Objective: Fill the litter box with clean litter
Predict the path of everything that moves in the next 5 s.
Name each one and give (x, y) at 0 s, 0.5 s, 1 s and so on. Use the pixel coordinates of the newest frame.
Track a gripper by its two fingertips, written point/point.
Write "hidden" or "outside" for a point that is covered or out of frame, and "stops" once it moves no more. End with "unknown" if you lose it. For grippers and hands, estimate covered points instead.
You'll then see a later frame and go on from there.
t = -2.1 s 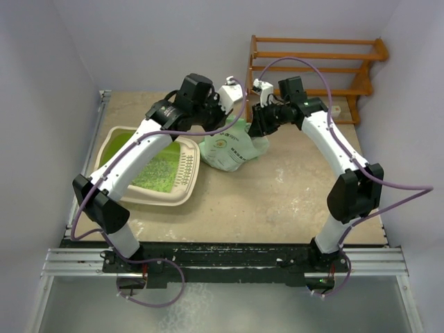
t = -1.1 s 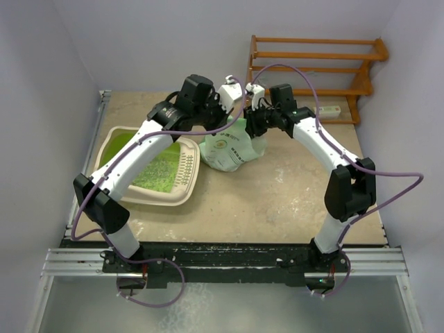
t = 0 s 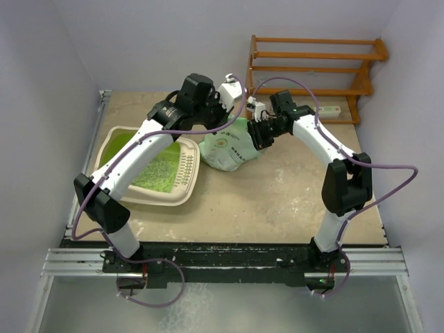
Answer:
metal scoop: hidden hidden (252, 131) (255, 132) (264, 133) (275, 135) (279, 136) (281, 134) (282, 129) (285, 118) (266, 111)
robot's left gripper: (227, 122)/(228, 123) (228, 120)/(228, 121) (228, 119)/(229, 120) (224, 104)/(236, 117) (213, 93)/(230, 110) (205, 91)/(224, 108) (200, 89)/(221, 107) (192, 87)/(215, 105) (190, 91)/(213, 109) (189, 94)/(212, 112) (184, 99)/(208, 116)
robot's right gripper: (243, 154)/(246, 153) (242, 150)/(244, 151) (246, 144)/(247, 145) (257, 137)/(258, 139) (275, 138)/(275, 139) (290, 142)/(290, 143) (296, 142)/(296, 144) (299, 140)/(299, 142) (301, 138)/(301, 140) (305, 127)/(305, 129) (296, 117)/(296, 119)

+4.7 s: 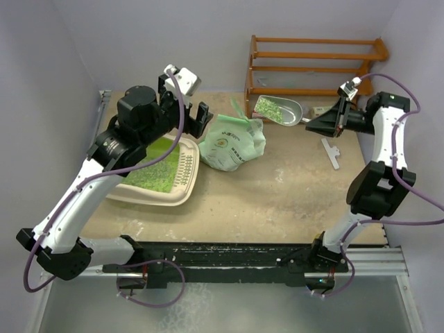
metal scoop: (287, 114) (256, 109) (225, 105) (197, 106) (179, 112) (172, 116) (162, 128) (157, 130) (157, 120) (158, 123) (154, 128)
robot's left gripper: (189, 96)/(212, 114) (181, 100)/(205, 117) (170, 103)/(196, 119) (168, 105)/(195, 119) (160, 107)/(188, 122) (150, 108)/(179, 122) (142, 110)/(172, 121) (135, 118)/(165, 127) (134, 121)/(164, 130) (130, 122)/(160, 130) (123, 124)/(154, 132)
robot's right gripper: (307, 123)/(306, 125) (287, 113)/(287, 115) (252, 104)/(251, 107) (219, 110)/(219, 112) (197, 117)/(197, 118) (189, 119)/(190, 120) (181, 132)/(183, 130) (173, 134)/(176, 131) (171, 123)/(173, 119) (175, 127)/(176, 122) (168, 140)/(169, 134)

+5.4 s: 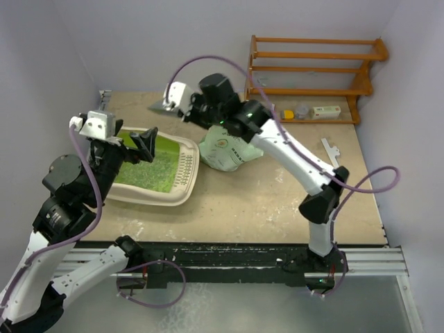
metal scoop: (169, 108) (320, 75) (324, 145) (320, 163) (322, 174) (324, 177) stops
robot's left gripper: (125, 118)/(157, 126) (186, 98)/(211, 113) (194, 92)/(218, 110) (195, 98)/(218, 116) (199, 101)/(220, 121) (201, 100)/(219, 120) (208, 105)/(223, 126) (220, 120)/(223, 124) (201, 120)/(202, 121) (195, 121)/(196, 122) (186, 123)/(187, 124)
robot's right gripper: (191, 115)/(193, 109) (330, 96)/(336, 93) (330, 171)/(335, 170) (323, 171)/(329, 171) (317, 177)/(329, 176) (305, 160)/(316, 156) (305, 148)/(315, 144) (297, 137)/(306, 134) (274, 138)/(282, 134) (266, 142)/(274, 134) (261, 146)/(266, 135)

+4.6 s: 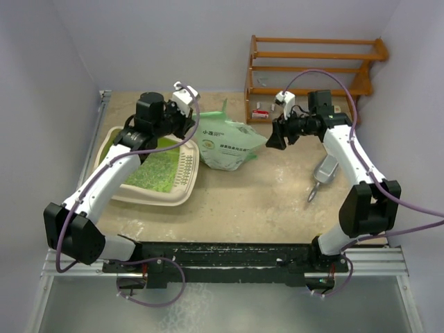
green litter bag: (228, 141) (225, 141) (223, 140) (221, 142) (223, 145) (225, 147) (226, 147) (234, 147) (243, 154) (245, 160) (244, 157)
robot's left gripper: (193, 121)/(194, 122) (186, 123)/(187, 124) (177, 122)/(178, 122) (177, 122)/(181, 124) (187, 126)/(194, 133) (184, 129)/(191, 139) (196, 123)/(202, 132) (217, 134)/(217, 135) (218, 137)/(218, 138) (212, 147)/(213, 148) (196, 125)/(197, 126)
robot's right gripper: (266, 144)/(274, 136) (261, 147)/(265, 135) (255, 148)/(257, 137) (252, 144)/(252, 143) (257, 150)/(257, 150) (259, 150)/(259, 149) (260, 151)/(260, 151) (272, 151)/(272, 151) (278, 170)/(278, 170) (278, 170)/(278, 170) (282, 175)/(282, 175)

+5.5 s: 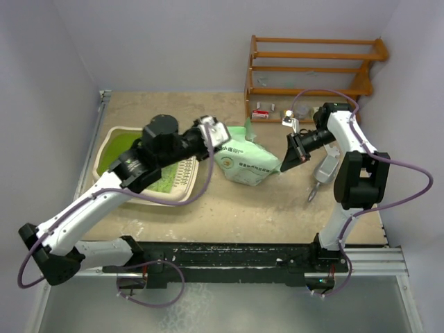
green litter bag: (246, 156) (248, 155) (250, 156) (251, 157) (250, 160) (249, 160) (247, 160) (246, 159) (245, 158) (248, 157) (259, 160)
robot's left gripper: (221, 129)/(226, 141) (242, 151)/(241, 163) (245, 155)/(242, 166) (239, 155)/(238, 156) (238, 145)/(238, 146) (241, 150)/(241, 152) (240, 154)/(240, 155) (239, 155)/(239, 156) (240, 154)/(240, 155) (231, 145)/(231, 146) (235, 137)/(236, 145)
robot's right gripper: (281, 170)/(281, 170) (283, 168)/(283, 168) (284, 170)/(284, 170) (286, 174)/(287, 173) (287, 156)/(291, 145) (277, 155)/(281, 143) (274, 174)/(276, 162) (268, 175)/(268, 162) (262, 168)/(261, 162) (269, 159)/(269, 158) (279, 162)/(279, 162)

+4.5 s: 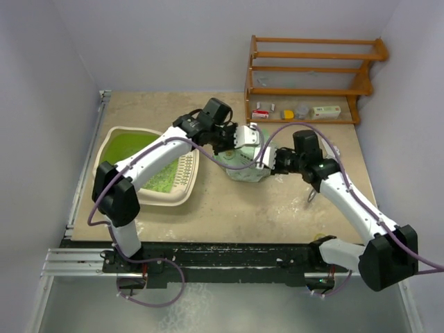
green litter bag: (247, 157) (258, 160) (262, 164) stops
robot's left gripper: (232, 147)/(232, 148) (231, 133)/(231, 140) (244, 141)/(243, 152) (250, 135)/(248, 145) (239, 140)/(237, 150) (254, 144)/(251, 155) (252, 159)/(251, 161) (240, 139)/(239, 140) (231, 135)/(231, 143) (247, 135)/(244, 147) (251, 151)/(247, 162)
robot's right gripper: (267, 160)/(267, 160) (279, 162)/(279, 162) (280, 164)/(280, 164) (280, 167)/(280, 167) (280, 167)/(280, 167) (280, 167)/(280, 167) (280, 168)/(280, 168) (280, 165)/(280, 165) (279, 168)/(279, 168) stops

